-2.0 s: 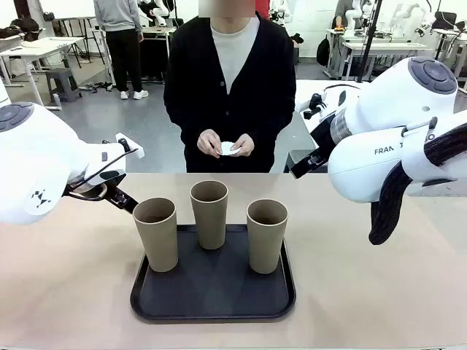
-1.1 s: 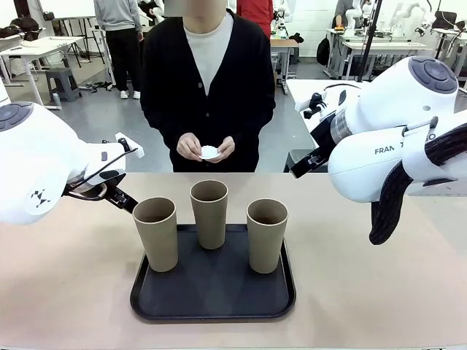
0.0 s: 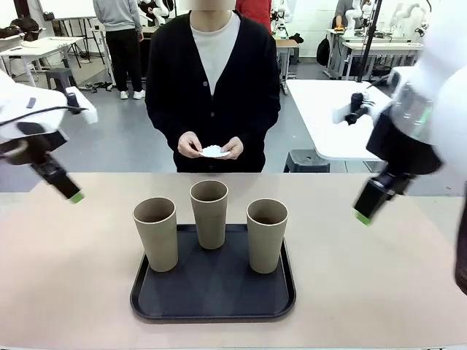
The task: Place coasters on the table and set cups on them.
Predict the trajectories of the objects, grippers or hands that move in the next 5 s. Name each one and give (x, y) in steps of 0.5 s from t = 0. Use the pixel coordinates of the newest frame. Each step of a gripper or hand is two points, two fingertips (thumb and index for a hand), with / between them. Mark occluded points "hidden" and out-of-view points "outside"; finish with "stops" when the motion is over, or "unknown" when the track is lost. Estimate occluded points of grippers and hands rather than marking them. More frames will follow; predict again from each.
white scalloped coaster: (214, 151) (215, 151) (217, 151) (217, 152) (217, 152) (212, 152) (191, 155) (158, 166) (88, 203) stops
stack of white scalloped coasters: (215, 152) (217, 153) (219, 153) (219, 153) (219, 153) (219, 152) (221, 152) (225, 152) (232, 150) (228, 149) (217, 150)
hand on the left: (201, 149)/(201, 155) (202, 149)/(203, 155) (204, 149)/(204, 155) (205, 149)/(204, 155) (204, 149)/(204, 155) (199, 150)/(200, 155) (181, 152)/(181, 157) (151, 161)/(147, 165) (87, 189)/(79, 186) (119, 171)/(112, 169) (213, 150)/(212, 155)
hand on the right: (222, 149)/(221, 157) (224, 149)/(223, 157) (226, 149)/(226, 157) (227, 149)/(227, 157) (226, 149)/(226, 157) (226, 150)/(225, 157) (230, 150)/(227, 157) (234, 151)/(230, 156) (240, 149)/(237, 155) (236, 149)/(233, 155) (225, 150)/(222, 155)
robot's left gripper: (80, 197)/(57, 173) (53, 208)/(32, 179) (40, 183)/(33, 177) (34, 154)/(40, 178) (14, 152)/(17, 179) (9, 154)/(12, 181) stops
robot's right gripper: (392, 191)/(359, 216) (412, 198)/(377, 225) (441, 174)/(421, 161) (442, 185)/(446, 149) (454, 195)/(460, 159) outside stops

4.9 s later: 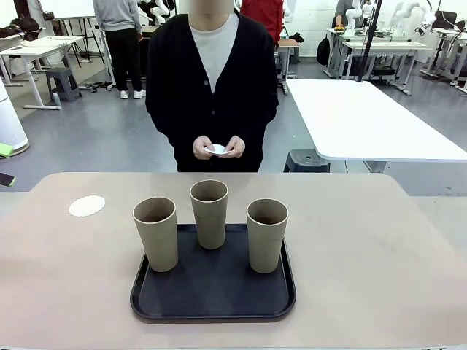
stack of white scalloped coasters: (217, 149) (217, 150) (216, 151) (215, 152) (220, 152) (223, 152) (223, 152) stops
hand on the right: (225, 149)/(222, 155) (225, 150)/(221, 156) (224, 150)/(221, 156) (223, 151)/(220, 157) (230, 152)/(227, 157) (232, 152)/(229, 157) (231, 153)/(233, 158) (233, 152)/(233, 158) (230, 149)/(232, 155) stops
robot's left gripper: (10, 155)/(13, 182) (19, 158)/(19, 173) (47, 180)/(55, 167) (63, 198)/(76, 169) (66, 196)/(81, 169) (82, 195)/(95, 164) (98, 223)/(111, 198) (101, 222)/(119, 200) (102, 223)/(120, 201) (102, 231)/(122, 207) (109, 233)/(129, 208)

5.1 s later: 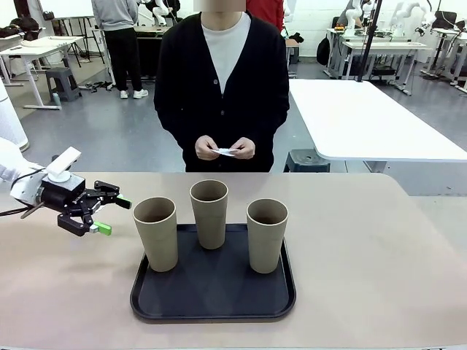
tan cup: (157, 233) (157, 233) (157, 233) (157, 233) (159, 233) (160, 235) (162, 238) (164, 240) (157, 229) (136, 197) (116, 166)
robot's left gripper: (111, 232)/(131, 207) (122, 236)/(141, 212) (131, 238)/(151, 214) (140, 241)/(161, 219) (143, 243)/(165, 222) (148, 252)/(171, 230) (148, 261)/(172, 240) (156, 266)/(181, 244) (170, 267)/(185, 255) (162, 267)/(185, 246) (141, 215)/(161, 194)

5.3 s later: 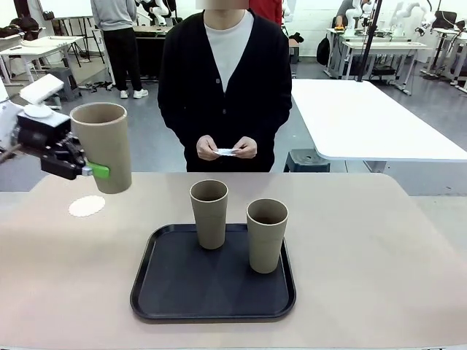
tan cup: (104, 147) (97, 142) (64, 129) (36, 117) (33, 111) (38, 119) (53, 144) (61, 163) (69, 171) (73, 177) (75, 179)
robot's left gripper: (112, 177)/(130, 158) (104, 170)/(121, 151) (91, 165)/(108, 148) (43, 136)/(55, 121) (42, 129)/(52, 116) (50, 139)/(60, 126) (62, 162)/(72, 150) (68, 180)/(79, 168) (74, 189)/(86, 176) (79, 194)/(90, 181) (82, 195)/(91, 182)

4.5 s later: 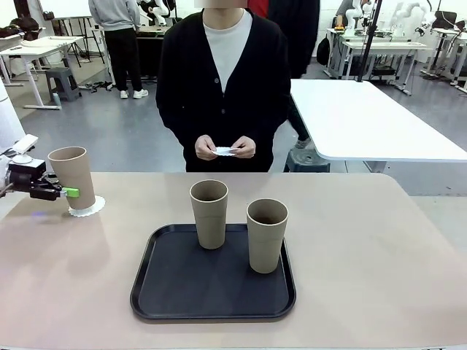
robot's left gripper: (79, 194)/(90, 181) (82, 195)/(91, 182) (83, 198)/(93, 185) (82, 198)/(93, 185) (81, 200)/(92, 186) (81, 203)/(93, 188) (81, 201)/(92, 186) (81, 202)/(92, 186) (80, 203)/(92, 186) (77, 207)/(91, 189) (74, 207)/(88, 190)

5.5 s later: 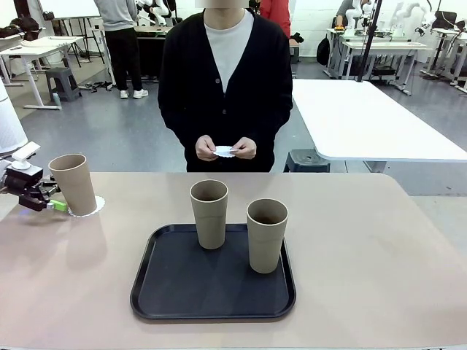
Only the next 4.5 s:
robot's left gripper: (65, 208)/(82, 193) (55, 202)/(72, 186) (37, 170)/(45, 152) (13, 159)/(10, 139) (10, 166)/(6, 153) (10, 167)/(5, 154) (7, 158)/outside (3, 173)/outside outside outside

